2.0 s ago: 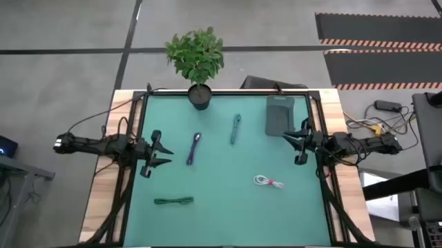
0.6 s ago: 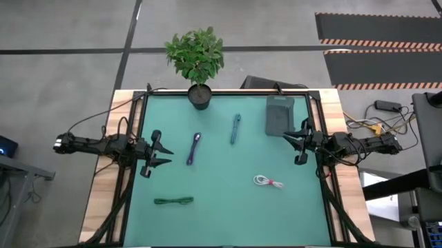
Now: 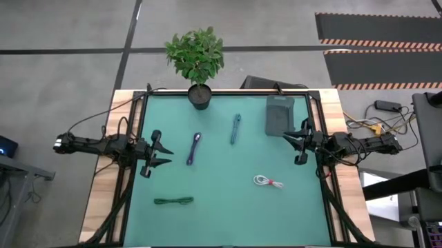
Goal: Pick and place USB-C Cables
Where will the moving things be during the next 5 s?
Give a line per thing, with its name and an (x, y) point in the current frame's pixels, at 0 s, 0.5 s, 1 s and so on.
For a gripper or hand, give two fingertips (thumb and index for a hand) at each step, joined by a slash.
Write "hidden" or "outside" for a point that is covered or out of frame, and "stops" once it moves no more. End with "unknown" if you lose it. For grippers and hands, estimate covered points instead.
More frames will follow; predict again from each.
robot's left gripper: (173, 155)/(172, 161) (173, 155)/(172, 161) (173, 155)/(172, 161) (173, 155)/(172, 161) (173, 155)/(172, 161) (170, 152)/(169, 158) (166, 149)/(165, 155) (164, 133)/(164, 138) (163, 128)/(163, 134) (157, 124)/(158, 130) (151, 121)/(152, 126)
robot's right gripper: (281, 138)/(282, 136) (281, 138)/(282, 136) (281, 138)/(282, 136) (281, 138)/(282, 136) (281, 138)/(282, 136) (281, 138)/(282, 136) (281, 138)/(282, 135) (284, 138)/(284, 136) (276, 141)/(276, 138) (262, 141)/(263, 138) (254, 150)/(254, 148)

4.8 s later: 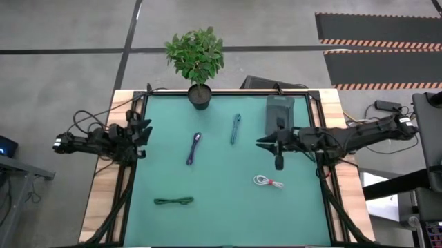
white coiled cable with red tie: (268, 181) (268, 181) (268, 181) (268, 181) (268, 181) hidden hidden hidden hidden (262, 176) (257, 162)
robot's left gripper: (152, 121)/(153, 127) (152, 121)/(153, 127) (152, 121)/(153, 127) (146, 118)/(148, 124) (139, 115)/(141, 121) (140, 115)/(142, 121) (140, 115)/(142, 121) (140, 115)/(142, 121) (139, 115)/(141, 121) (127, 110)/(129, 116) (128, 110)/(130, 116)
robot's right gripper: (256, 144)/(256, 142) (256, 161)/(256, 159) (267, 167)/(268, 165) (266, 171)/(267, 169) (276, 177)/(276, 175) (268, 186)/(268, 184) (265, 187)/(266, 179) (268, 189)/(270, 180) (268, 186)/(269, 183) (264, 179)/(264, 178) (256, 169)/(256, 168)

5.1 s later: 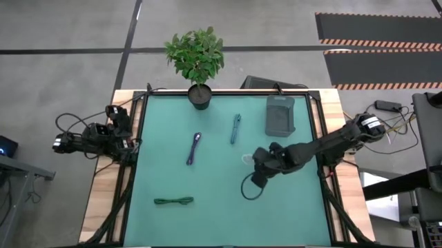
white coiled cable with red tie: (256, 159) hidden (282, 107) (285, 107) (283, 107) (281, 108) (280, 108) (280, 108) (278, 109) (277, 112) (275, 113)
robot's right gripper: (256, 166)/(257, 164) (265, 135)/(266, 134) (279, 107)/(280, 106) (281, 108)/(282, 108) (278, 110)/(279, 110) (277, 111)/(278, 110) (278, 110)/(279, 110) (278, 110)/(279, 110) (275, 112)/(276, 112) (274, 115)/(275, 115) (273, 116)/(274, 116)

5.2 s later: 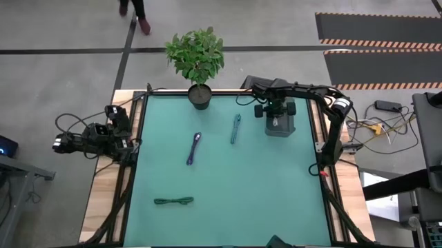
hand on the left: outside (73, 9)/(70, 12) outside outside outside outside (14, 136)/(10, 141) (19, 136)/(14, 139) outside (21, 133)/(16, 137) (21, 134)/(16, 138)
robot's left gripper: (126, 110)/(128, 116) (126, 110)/(128, 115) (126, 110)/(128, 115) (126, 110)/(128, 115) (125, 110)/(127, 115) (125, 109)/(127, 115) (125, 109)/(127, 115) (125, 109)/(127, 115) (132, 111)/(134, 117) (160, 122)/(160, 128) (182, 132)/(182, 136)
robot's right gripper: (273, 117)/(274, 117) (272, 117)/(273, 117) (272, 117)/(273, 117) (272, 117)/(273, 117) (272, 117)/(273, 117) (271, 116)/(275, 116) (271, 116)/(275, 116) (273, 112)/(277, 112) (271, 107)/(275, 106) (262, 121)/(262, 121) (253, 126)/(253, 126)

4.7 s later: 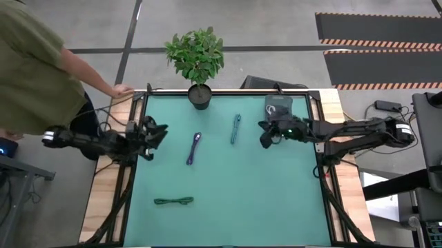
purple coiled cable: (193, 149) (193, 149) (193, 149) (193, 149) (193, 149) (193, 149) (194, 149) (202, 152) (212, 155) (221, 159) (225, 159)
hand on the left: (23, 134)/(17, 138) (20, 134)/(15, 138) (19, 134)/(13, 137) (19, 134)/(14, 138) (24, 135)/(18, 138) (31, 144)/(26, 150) (58, 208)/(52, 221) (74, 224)/(68, 239) (86, 224)/(81, 239) (98, 225)/(93, 240) (100, 225)/(96, 240)
robot's left gripper: (170, 127)/(170, 132) (188, 136)/(188, 139) (203, 144)/(205, 147) (196, 152)/(200, 155) (195, 146)/(199, 148) (194, 150)/(197, 152) (193, 151)/(196, 154) (194, 155)/(194, 155) (205, 155)/(205, 155) (217, 161)/(217, 161) (225, 163)/(225, 163)
robot's right gripper: (258, 123)/(258, 123) (252, 130)/(252, 130) (251, 130)/(251, 130) (251, 131)/(251, 131) (251, 131)/(251, 131) (251, 135)/(251, 135) (249, 134)/(249, 134) (246, 139)/(246, 139) (245, 140)/(245, 140) (239, 159)/(238, 149) (226, 167)/(224, 155)

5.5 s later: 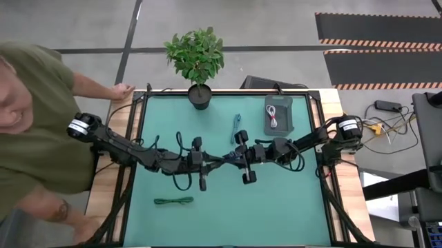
purple coiled cable: (227, 158) (230, 152) hidden (280, 132) (278, 121) (273, 116) (275, 115) (279, 114) stops
robot's left gripper: (225, 160)/(225, 161) (222, 154)/(223, 162) (215, 145)/(217, 157) (210, 136)/(213, 148) stops
robot's right gripper: (224, 158)/(224, 157) (222, 152)/(222, 151) (250, 128)/(250, 128) (268, 126)/(269, 125) (276, 110)/(277, 110) (268, 109)/(269, 109) (280, 106)/(281, 106) stops

